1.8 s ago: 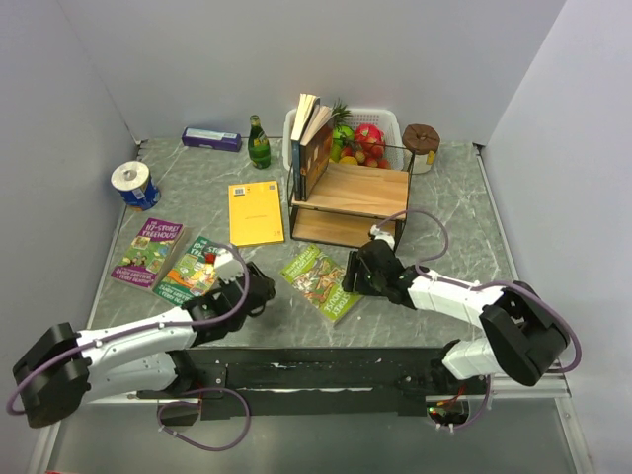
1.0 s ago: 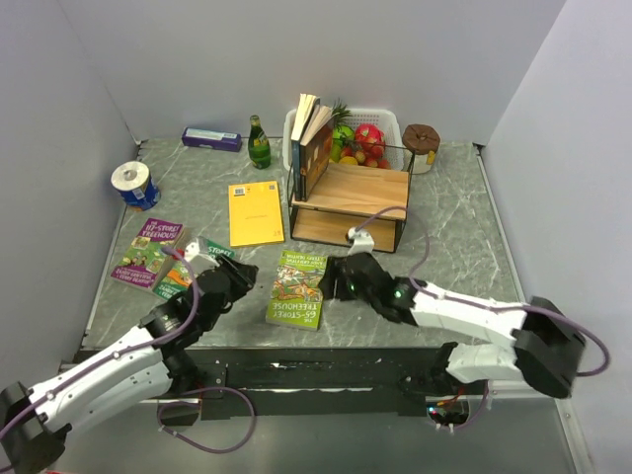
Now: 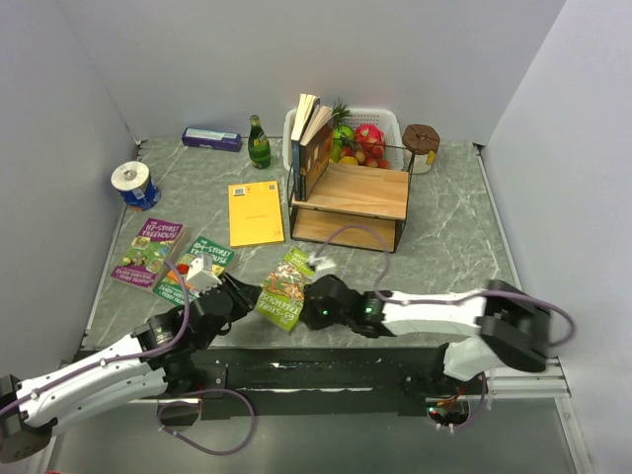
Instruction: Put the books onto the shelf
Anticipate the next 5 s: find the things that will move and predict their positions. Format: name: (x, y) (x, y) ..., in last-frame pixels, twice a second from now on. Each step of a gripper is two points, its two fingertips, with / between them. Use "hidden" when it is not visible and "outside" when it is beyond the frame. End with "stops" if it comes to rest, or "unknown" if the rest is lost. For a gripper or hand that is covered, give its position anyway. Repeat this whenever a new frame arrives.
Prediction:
lime green 65-Storey Treehouse book: (288, 288) (290, 288) (291, 288) (287, 292) (273, 307) (273, 307) (274, 308) (282, 311) (293, 314) stops
robot's left gripper: (252, 292)/(259, 288) (269, 300)/(276, 297) (268, 303)/(275, 300) (261, 307)/(269, 304) (253, 305)/(262, 301) (260, 300)/(260, 300) (267, 340)/(267, 340) (274, 338)/(276, 338) (261, 311)/(264, 311) (270, 305)/(272, 304) (284, 304)/(284, 304)
robot's right gripper: (300, 316)/(301, 316) (324, 278)/(346, 277) (309, 262)/(330, 260) (308, 274)/(326, 272) (299, 340)/(313, 331) (291, 274)/(311, 266) (275, 280)/(292, 271) (296, 310)/(312, 299) (313, 333)/(332, 322) (302, 324)/(323, 320) (299, 322)/(317, 322)

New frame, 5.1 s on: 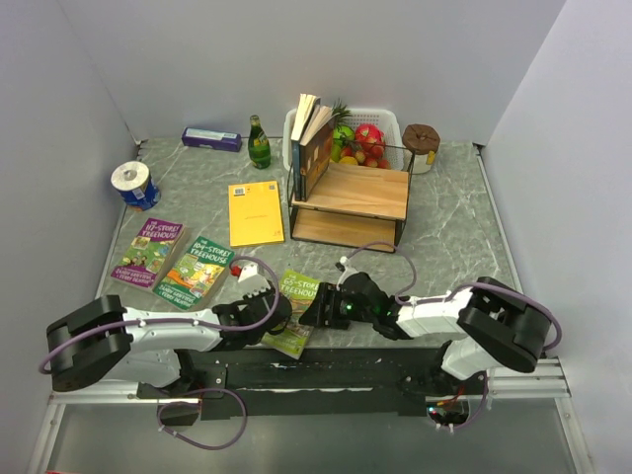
lime green 65-Storey Treehouse book: (293, 313) (294, 313) (294, 312) (296, 313) (298, 315) (303, 317) (308, 317) (311, 316) (314, 331) (318, 305) (343, 194)
robot's left gripper: (287, 303)/(287, 303) (292, 303)/(292, 303) (261, 306)/(262, 305) (255, 305)/(255, 305) (267, 305)/(267, 305) (269, 308)/(269, 308) (259, 307)/(285, 298) (277, 301)/(294, 307) (291, 302)/(294, 305) (295, 285)/(299, 288) (333, 170)/(341, 175)
robot's right gripper: (299, 320)/(314, 323) (302, 319)/(312, 322) (306, 308)/(325, 311) (308, 317)/(327, 320) (304, 316)/(320, 318) (318, 318)/(318, 318) (327, 317)/(330, 316) (327, 313)/(329, 311) (332, 328)/(334, 325) (332, 293)/(354, 276) (387, 208)/(423, 212)

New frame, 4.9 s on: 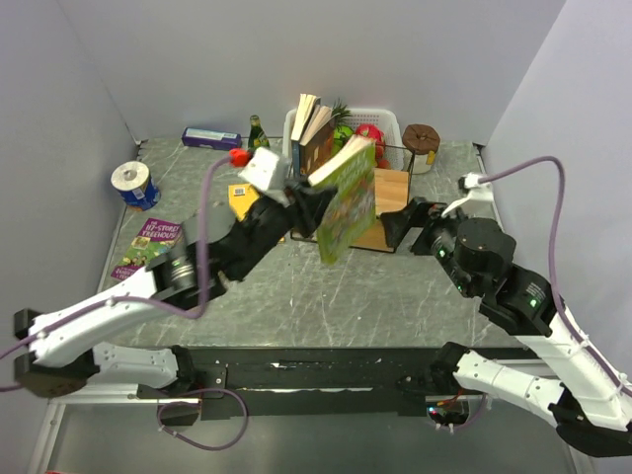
lime green 65-Storey Treehouse book: (345, 200) (333, 145) (343, 148) (335, 152) (330, 154) (331, 157) (331, 158) (332, 159) (331, 158) (330, 158) (325, 156)
robot's left gripper: (328, 181)/(336, 185) (327, 129)/(335, 132) (339, 130)/(347, 134) (321, 136)/(328, 138) (319, 139)/(327, 141) (313, 137)/(330, 140) (303, 129)/(325, 133) (329, 119)/(346, 124) (364, 176)/(364, 176) (350, 175)/(350, 175) (341, 174)/(341, 174)
robot's right gripper: (381, 213)/(417, 216) (400, 191)/(437, 202) (396, 189)/(431, 203) (390, 187)/(422, 202) (402, 191)/(409, 194) (404, 195)/(404, 195) stops

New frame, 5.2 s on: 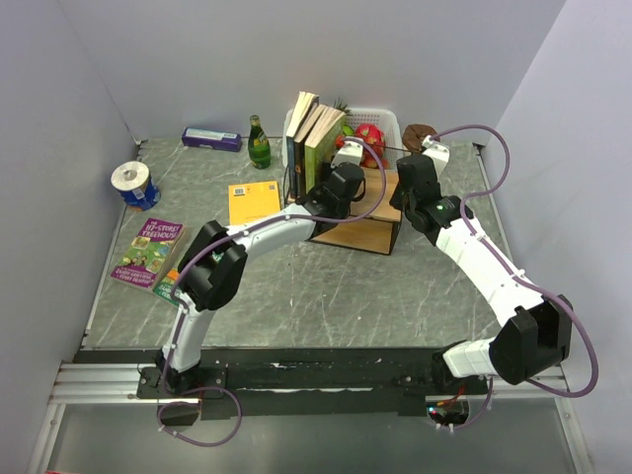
lime green 65-Storey Treehouse book: (322, 155) (320, 154) (318, 154) (314, 154) (307, 153) (303, 153) (309, 154) (312, 155) stops
black and orange book: (309, 150) (307, 150) (305, 150) (302, 149) (297, 149) (294, 149) (299, 150) stops
robot's left gripper: (336, 173)/(336, 173) (326, 170)/(326, 170) (322, 169)/(328, 170) (325, 146)/(335, 146) (319, 132)/(332, 132) (316, 125)/(331, 125) (322, 126)/(339, 127) (325, 123)/(344, 125) (325, 118)/(346, 119) (315, 111)/(340, 111) (184, 170)/(209, 158)
robot's right gripper: (401, 195)/(402, 195) (400, 195)/(401, 195) (399, 195)/(399, 195) (391, 194)/(401, 199) (386, 191)/(405, 201) (385, 186)/(408, 197) (387, 182)/(411, 194) (387, 181)/(411, 193) (387, 182)/(412, 194) (384, 189)/(409, 201) (342, 239)/(364, 239)

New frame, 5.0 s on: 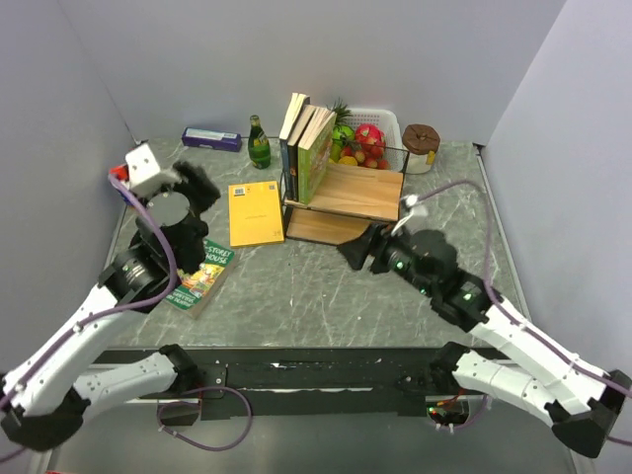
teal 104-Storey Treehouse book: (196, 276) (196, 276) (196, 276) (205, 281) (215, 287) (223, 292) (223, 292) (233, 298) (240, 305) (248, 312) (254, 321)
robot's left gripper: (180, 178)/(204, 166) (161, 254)/(171, 242) (181, 265)/(190, 255) (172, 260)/(179, 250) (188, 262)/(195, 254) (216, 277)/(223, 269) (177, 259)/(184, 250) (204, 284)/(211, 277) (223, 292)/(230, 285) (230, 294)/(236, 288) (234, 305)/(240, 299)
robot's right gripper: (337, 245)/(359, 244) (261, 291)/(280, 285) (246, 291)/(265, 287) (253, 306)/(272, 300) (267, 302)/(288, 295) (291, 321)/(314, 316) (284, 324)/(306, 319) (272, 319)/(295, 314) (261, 319)/(285, 317) (257, 315)/(280, 317) (265, 312)/(286, 316)

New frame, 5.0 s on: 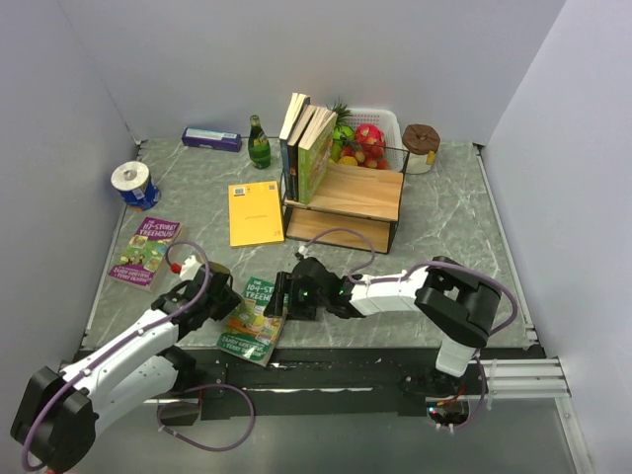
teal 104-Storey Treehouse book: (254, 321) (257, 321) (259, 322) (280, 329) (298, 324) (305, 312) (309, 276) (315, 235) (320, 194) (345, 138) (337, 157)
robot's left gripper: (234, 305)/(240, 299) (233, 306)/(240, 300) (228, 307)/(240, 297) (218, 275)/(235, 260) (250, 268)/(263, 267) (264, 275)/(272, 283) (274, 280)/(277, 286) (278, 281)/(278, 284) (280, 172)/(283, 175) (319, 120)/(326, 121) (325, 137)/(331, 140)
robot's right gripper: (265, 312)/(286, 316) (275, 308)/(280, 308) (275, 311)/(279, 311) (293, 317)/(297, 314) (310, 309)/(314, 305) (318, 298)/(322, 294) (318, 301)/(321, 296) (322, 299)/(329, 288) (375, 222)/(412, 218) (410, 201)/(449, 210) (397, 203)/(434, 214)

